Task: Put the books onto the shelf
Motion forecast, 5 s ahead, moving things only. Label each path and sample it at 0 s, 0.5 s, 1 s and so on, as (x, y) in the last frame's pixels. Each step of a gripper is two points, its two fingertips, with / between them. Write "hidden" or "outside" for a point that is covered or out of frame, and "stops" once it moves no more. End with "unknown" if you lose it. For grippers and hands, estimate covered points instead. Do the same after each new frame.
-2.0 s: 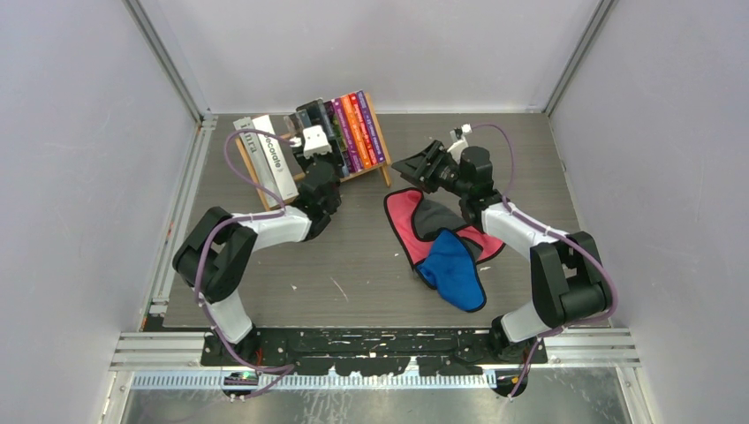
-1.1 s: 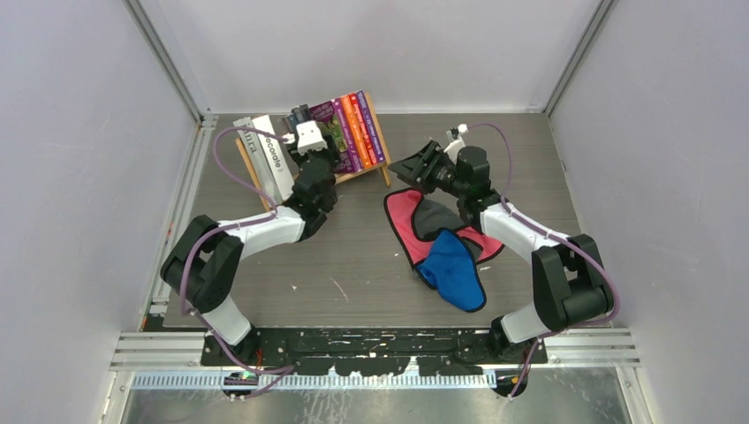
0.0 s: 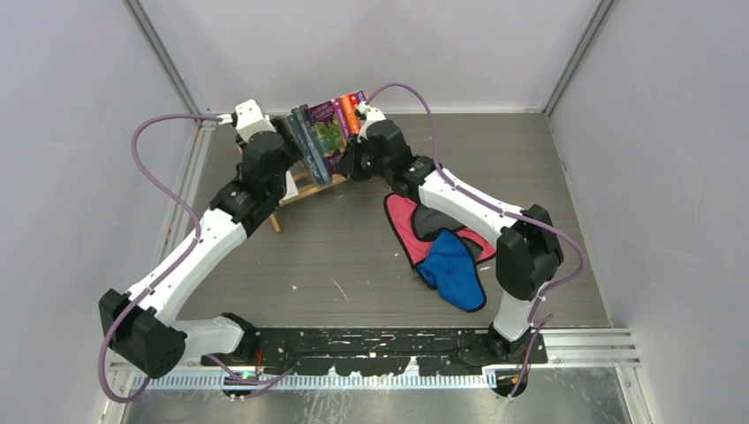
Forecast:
thin brown book: (293, 153) hidden hidden hidden (301, 149) (303, 148) (306, 145) (310, 143) stops
dark grey-blue book: (305, 149) (305, 149) (305, 149) (306, 148) (308, 146) (312, 143) (315, 141) (319, 138) stops
dark blue book: (315, 144) (315, 144) (315, 144) (315, 143) (317, 142) (320, 141) (324, 138) (329, 136) (333, 134) stops
robot's left gripper: (272, 143)/(290, 135) (296, 146)/(301, 144) (296, 148)/(297, 148) (295, 154)/(296, 154) (295, 155)/(295, 155) (297, 152)/(297, 152) (300, 148)/(301, 147) (304, 144)/(305, 143) stops
robot's right gripper: (338, 167)/(340, 167) (378, 140)/(380, 140) (382, 135)/(384, 135) (390, 129)/(392, 130) (395, 130)/(396, 130) (398, 124)/(400, 124) (392, 120)/(394, 120) (383, 124)/(384, 124) (374, 133)/(376, 133) stops

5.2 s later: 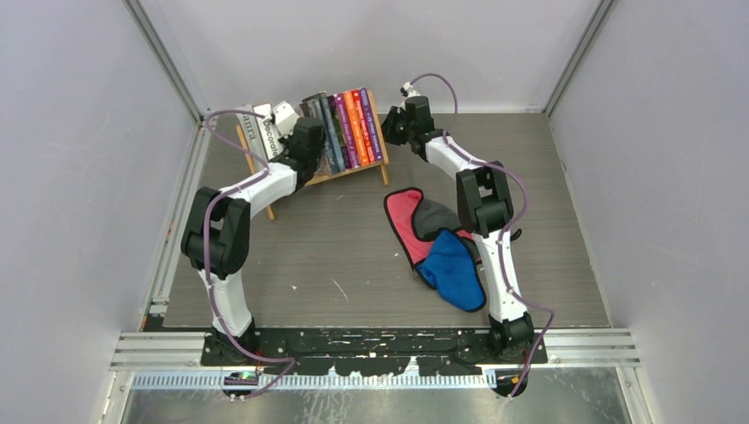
robot's left gripper: (307, 142)/(307, 142) (312, 142)/(313, 142) (316, 166)/(317, 166) (319, 165)/(319, 165) (328, 161)/(328, 161) (337, 161)/(338, 161) (340, 162)/(341, 162) (343, 161)/(344, 161) (336, 160)/(336, 160) (318, 149)/(318, 149) (305, 129)/(306, 129)

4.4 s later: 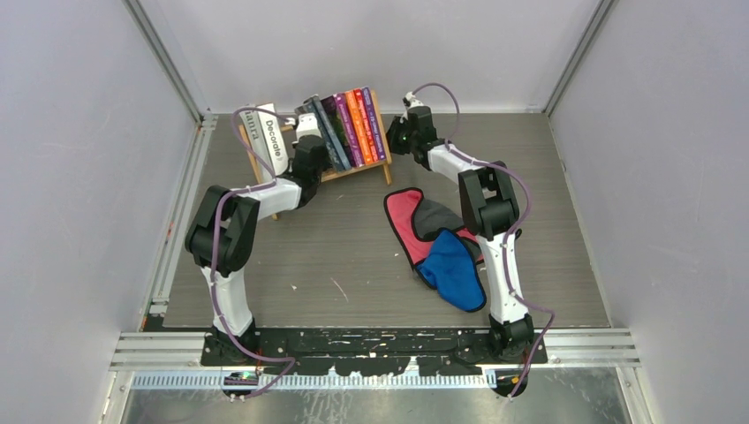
robot's left gripper: (320, 151)/(321, 151) (305, 131)/(306, 131) (300, 134)/(300, 133) (293, 138)/(294, 138) (309, 135)/(309, 135) (318, 132)/(319, 131) (323, 132)/(323, 132) (323, 134)/(325, 134) (319, 137)/(324, 136) (317, 139)/(325, 137) (316, 131)/(325, 128)

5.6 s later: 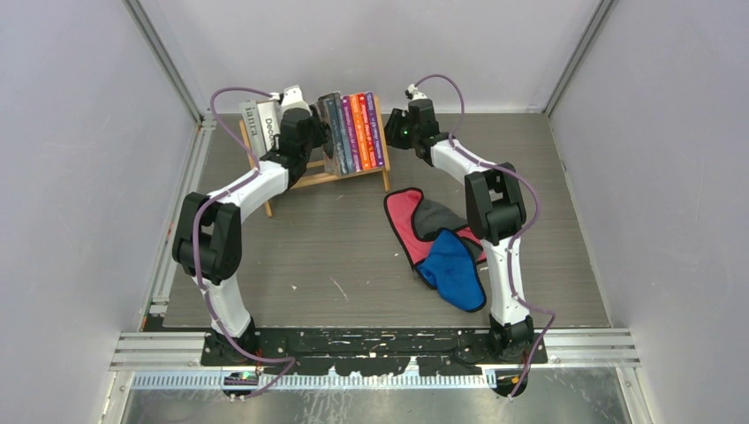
thin brown book: (323, 138) (322, 138) (318, 139) (308, 141) (302, 142) hidden hidden hidden hidden hidden (287, 145)
dark grey-blue book: (332, 134) (332, 134) (328, 136) (321, 139) stops
dark blue book: (343, 132) (343, 132) (340, 133) (332, 136) stops
robot's left gripper: (314, 128)/(324, 126) (314, 125)/(325, 122) (313, 124)/(324, 122) (310, 119)/(322, 116) (310, 121)/(323, 118) (312, 125)/(325, 122) (312, 126)/(328, 123) (306, 120)/(326, 115) (298, 131)/(327, 125) (289, 135)/(321, 128) (256, 166)/(289, 156)
robot's right gripper: (377, 138)/(385, 140) (378, 137)/(386, 139) (380, 130)/(389, 131) (386, 128)/(396, 131) (387, 130)/(398, 132) (389, 131)/(400, 134) (392, 133)/(403, 136) (393, 128)/(406, 132) (396, 128)/(409, 131) (412, 134)/(428, 138) (437, 151)/(456, 157)

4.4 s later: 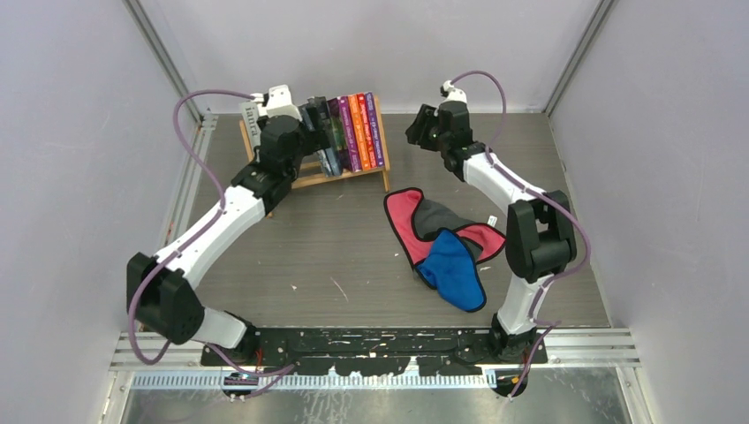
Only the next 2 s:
robot's left gripper: (293, 132)/(324, 125) (261, 163)/(294, 153) (239, 207)/(271, 193) (238, 227)/(268, 214) (248, 229)/(278, 219)
robot's right gripper: (408, 132)/(423, 136) (434, 148)/(453, 154) (445, 173)/(471, 180) (456, 185)/(488, 195) (457, 184)/(489, 195)

